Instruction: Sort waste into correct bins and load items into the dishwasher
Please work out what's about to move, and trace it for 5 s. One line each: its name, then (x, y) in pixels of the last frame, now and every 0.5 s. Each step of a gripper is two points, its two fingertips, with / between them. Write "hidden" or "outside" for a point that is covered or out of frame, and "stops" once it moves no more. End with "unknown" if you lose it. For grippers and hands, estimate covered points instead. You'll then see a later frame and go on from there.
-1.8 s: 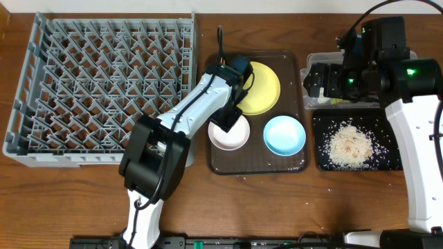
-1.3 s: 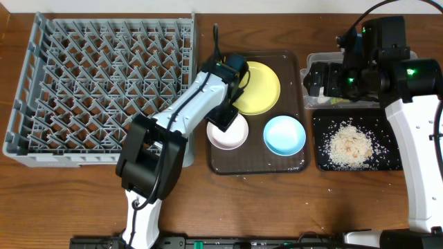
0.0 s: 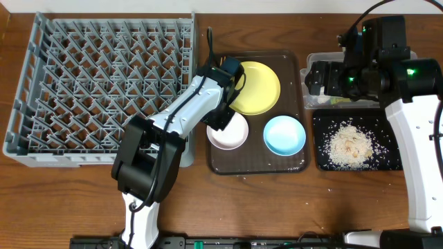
pink bowl: (228, 131) (229, 129) (229, 127) (222, 103) (177, 33) (159, 19) (157, 23) (154, 19) (162, 20) (166, 25) (172, 31)
robot's left gripper: (209, 121)/(215, 125) (209, 125)/(214, 128) (212, 126)/(213, 127) (203, 91)/(205, 92) (153, 26)/(154, 26) (142, 14)/(142, 14) (147, 20)/(147, 20) (143, 13)/(144, 13) (148, 18)/(149, 19) (149, 25)/(156, 27) (154, 25)/(167, 29)

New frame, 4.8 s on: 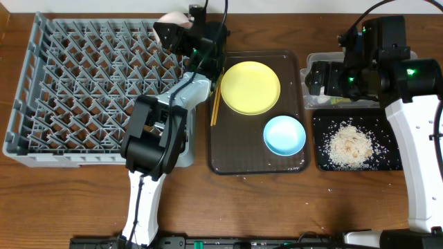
pink bowl: (172, 30) (174, 33) (175, 40) (176, 45) stops
light blue bowl: (284, 136) (284, 136) (284, 136) (284, 136) (284, 136) (284, 136) (284, 136) (284, 136) (285, 136) (282, 135) (265, 124)
robot's left gripper: (154, 25)/(166, 29) (161, 25)/(177, 29) (175, 25)/(193, 29) (185, 31)/(211, 41) (217, 97)/(245, 94) (230, 115)/(258, 111) (241, 121)/(267, 118) (256, 128)/(277, 130) (261, 133)/(272, 134) (265, 134)/(266, 134) (250, 123)/(251, 123)
robot's right gripper: (307, 80)/(344, 84) (307, 80)/(344, 84) (307, 80)/(344, 84) (307, 80)/(344, 84) (307, 80)/(344, 84) (308, 82)/(344, 87) (375, 87)/(409, 107) (389, 91)/(423, 114) stops

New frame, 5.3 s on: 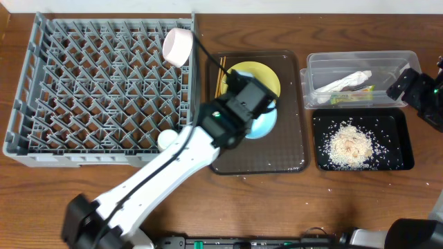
light blue bowl: (255, 117) (167, 75) (160, 73) (154, 71) (162, 79) (169, 88) stops
robot's left gripper: (227, 104)/(228, 104) (153, 71)/(155, 71) (139, 66)/(139, 66) (146, 70)/(147, 70) (154, 80)/(162, 83) (164, 84)/(184, 86) (200, 92)/(216, 89) (225, 104)/(239, 99) (228, 107)/(240, 101) (234, 108)/(235, 107) (234, 104)/(235, 104)

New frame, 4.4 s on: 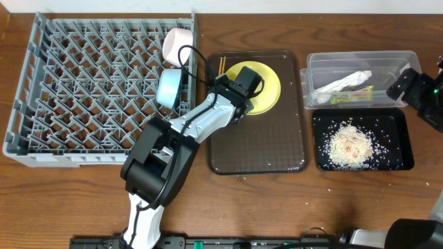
yellow plate: (252, 88) (259, 93) (243, 72) (173, 32) (135, 27) (137, 38) (140, 45) stops
robot's left gripper: (232, 108)/(236, 106) (234, 108)/(235, 108) (213, 66)/(215, 66) (139, 23)/(140, 24) (112, 13)/(113, 14) (121, 24)/(122, 24) (121, 24)/(134, 30) (150, 15)/(173, 28) (200, 53)/(222, 57) (215, 81)/(236, 84) (218, 86)/(236, 93)

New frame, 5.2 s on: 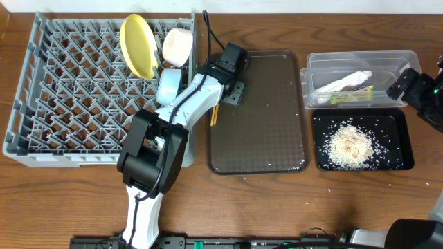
robot's left gripper: (218, 85)/(236, 93) (219, 87)/(236, 96) (219, 88)/(235, 94) (217, 93)/(233, 98) (221, 94)/(237, 100) (221, 94)/(237, 101) (220, 94)/(236, 100) (224, 94)/(240, 102) (226, 93)/(241, 100) (224, 94)/(240, 101) (225, 102)/(234, 106)

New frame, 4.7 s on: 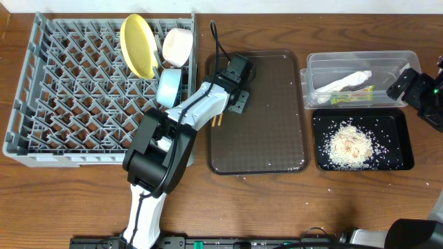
wooden chopstick: (226, 92) (220, 83) (214, 74) (208, 65) (137, 86) (148, 108) (151, 112) stops
robot's left gripper: (224, 96)/(239, 103) (224, 105)/(233, 110) (229, 111)/(230, 111) (198, 87)/(200, 87) (135, 101)/(137, 101) (136, 113)/(146, 115) (140, 97)/(158, 100) (207, 85)/(224, 91) (215, 87)/(230, 94) (215, 92)/(229, 99) (220, 97)/(224, 99)

